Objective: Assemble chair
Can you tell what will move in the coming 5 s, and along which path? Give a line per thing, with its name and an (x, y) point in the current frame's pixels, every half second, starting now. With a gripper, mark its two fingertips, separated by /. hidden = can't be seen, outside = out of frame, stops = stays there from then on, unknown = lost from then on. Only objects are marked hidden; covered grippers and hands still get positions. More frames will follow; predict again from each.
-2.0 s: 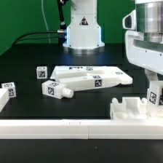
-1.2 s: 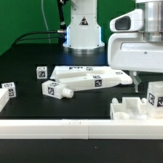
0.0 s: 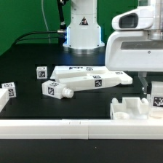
gripper: (153, 93)/outside (154, 93)/outside (150, 93)/outside (139, 93)/outside (149, 94)/outside (152, 94)/outside (155, 92)/outside (151, 92)/outside (143, 93)/outside (141, 95)/outside (149, 95)/outside

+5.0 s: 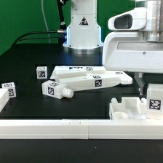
white threaded chair leg: (155, 102) (155, 102) (156, 102) (156, 102) (156, 102) (155, 102) (155, 102) (156, 101) (151, 101) stops
white chair seat: (136, 112) (136, 112) (136, 112) (136, 112) (136, 112) (136, 112) (136, 112) (135, 109) (132, 109) stops
gripper: (149, 95)/outside (155, 93)/outside (158, 92)/outside (148, 92)/outside (141, 95)/outside (143, 96)/outside (151, 96)/outside (159, 94)/(162, 99) (159, 93)/(159, 101) (145, 83)/(150, 92) (143, 83)/(148, 92)

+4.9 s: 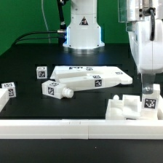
gripper: (144, 83)/(148, 92) (110, 78)/(108, 85) (105, 80)/(103, 87) (78, 76)/(73, 81) (73, 76)/(68, 81) (61, 78)/(54, 83) (67, 78)/(67, 87) (58, 81)/(56, 90) (56, 81)/(53, 89) (54, 81)/(51, 89) (48, 81)/(45, 89)

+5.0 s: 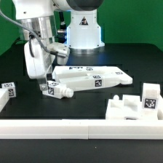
white threaded chair leg: (57, 90) (57, 91) (57, 91) (57, 90) (58, 89) (60, 90) (59, 91) (56, 93) (51, 98) stops
gripper: (48, 81)/(45, 89) (48, 81)/(45, 89) (48, 78)/(44, 84) (55, 87)/(52, 95) (54, 89)/(53, 92) (57, 89)/(56, 93) (54, 91)/(58, 94) (45, 93)/(54, 95) (45, 95)/(55, 97) (30, 90)/(52, 91) (35, 86)/(57, 87)

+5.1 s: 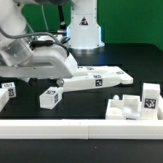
white threaded chair leg: (51, 98) (51, 98) (51, 98) (51, 98) (51, 97) (49, 95) (52, 86) (56, 78) (83, 78) (96, 81) (104, 85)
gripper: (34, 85)/(57, 86) (36, 87)/(59, 85) (34, 87)/(56, 90) (37, 85)/(59, 89) (37, 94)/(59, 99) (40, 95)/(53, 99) (51, 78)/(62, 79) (52, 73)/(64, 74) (86, 75)/(100, 75) (96, 78)/(110, 78) (103, 78)/(117, 78)

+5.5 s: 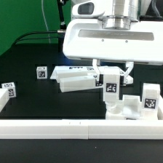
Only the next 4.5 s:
white threaded chair leg: (151, 101) (152, 100) (153, 99) (154, 98) (155, 98) (155, 98) (154, 98) (153, 99) (155, 100) (155, 101)
white chair seat: (132, 109) (133, 109) (134, 109) (135, 108) (135, 108) (135, 108) (135, 108) (134, 109) (135, 110) (135, 111)
white threaded chair leg: (111, 88) (118, 91) (120, 93) (121, 95) (118, 96) (118, 96) (117, 96) (116, 95) (120, 97) (123, 97)
gripper: (105, 83)/(119, 85) (110, 86)/(125, 87) (112, 91)/(127, 93) (114, 91)/(129, 93) (99, 87)/(133, 90) (101, 85)/(135, 88) (102, 86)/(128, 90) (110, 86)/(123, 90) (120, 88)/(124, 92) (123, 88)/(125, 91)

